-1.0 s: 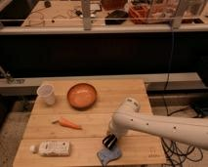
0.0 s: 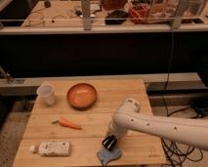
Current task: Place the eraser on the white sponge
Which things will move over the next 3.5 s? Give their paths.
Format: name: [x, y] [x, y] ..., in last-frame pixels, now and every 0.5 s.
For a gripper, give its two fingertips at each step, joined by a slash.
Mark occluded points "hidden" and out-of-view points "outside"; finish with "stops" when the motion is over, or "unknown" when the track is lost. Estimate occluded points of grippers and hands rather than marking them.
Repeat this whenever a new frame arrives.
robot's right gripper: [114, 138]/[111, 136] [115, 139]/[110, 137] [116, 140]/[110, 137] [117, 141]/[109, 136] [118, 141]/[108, 136] [118, 142]/[106, 136] [118, 142]/[107, 136] [121, 143]/[105, 135]

